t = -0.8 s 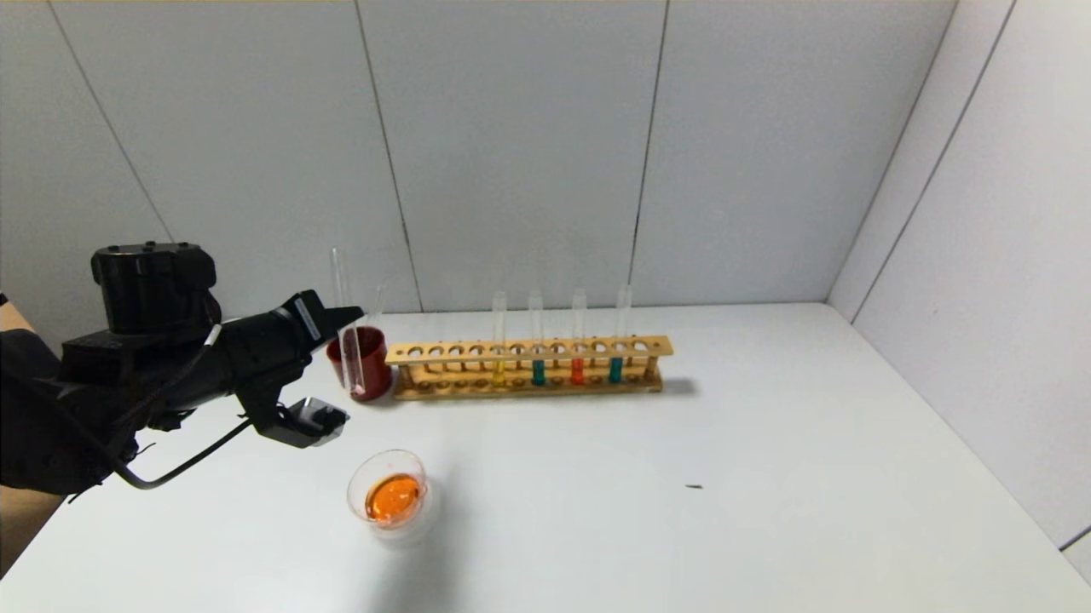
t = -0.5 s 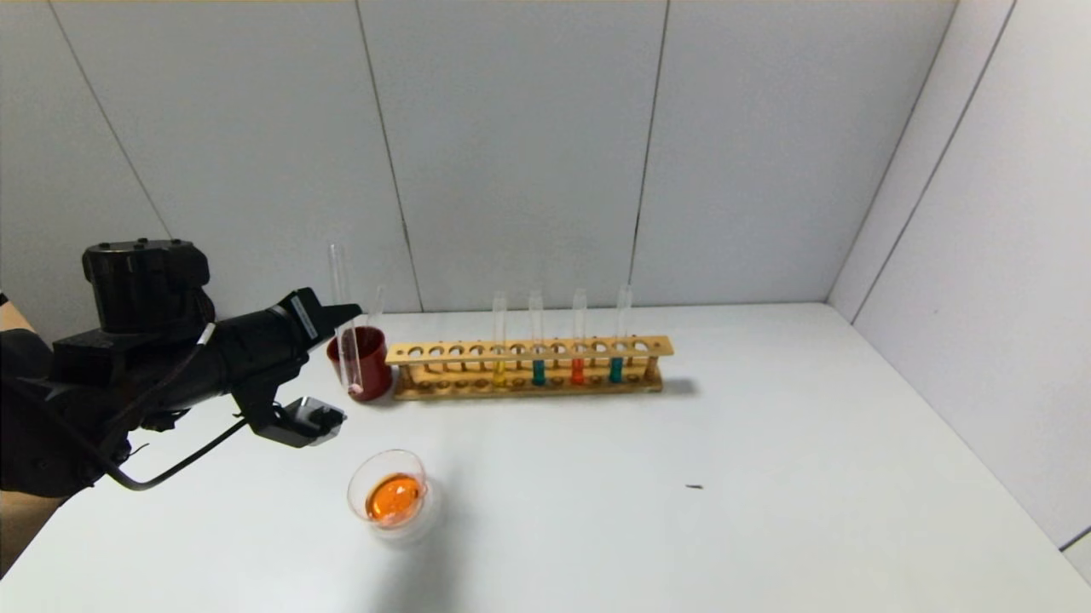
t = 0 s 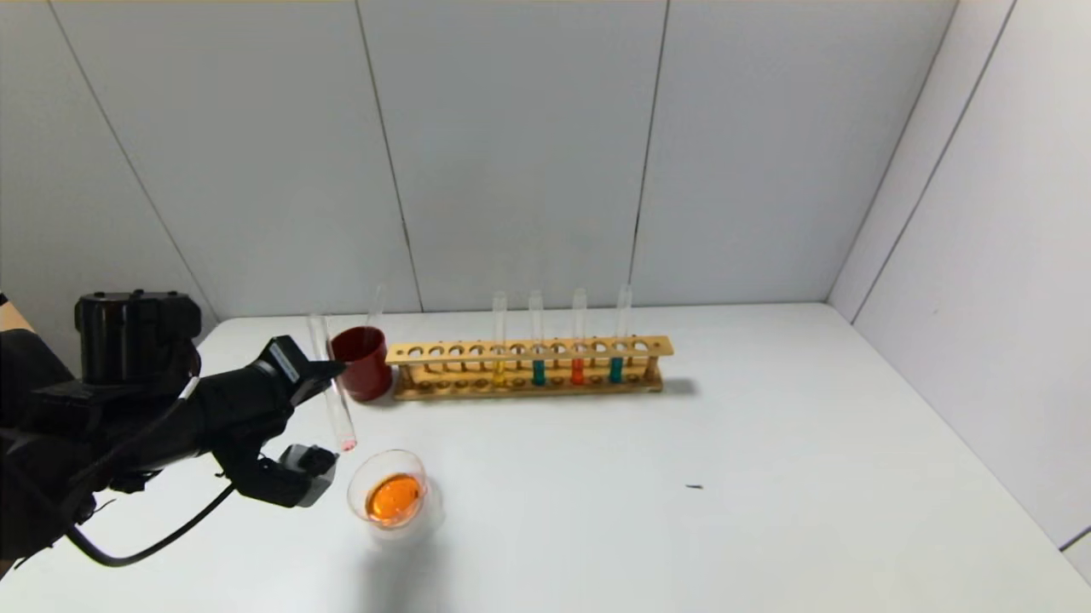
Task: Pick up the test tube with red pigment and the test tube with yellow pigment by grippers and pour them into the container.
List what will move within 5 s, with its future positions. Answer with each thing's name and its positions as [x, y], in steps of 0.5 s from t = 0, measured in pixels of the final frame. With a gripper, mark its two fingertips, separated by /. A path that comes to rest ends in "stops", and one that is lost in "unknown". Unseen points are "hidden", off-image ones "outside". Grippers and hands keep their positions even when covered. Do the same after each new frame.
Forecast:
emptied clear test tube: [332, 383] [305, 354] [303, 309] [307, 282] [320, 296] [332, 310] [345, 332] [352, 357] stops
robot's left gripper: [335, 366]/[328, 375] [291, 347]/[295, 360] [306, 304]/[317, 311] [309, 274]/[319, 276] [326, 293]/[336, 294] [336, 310]/[345, 311] [336, 316]/[354, 319] [317, 309]/[373, 317] [281, 255]/[351, 265] [69, 112]/[185, 124] outside

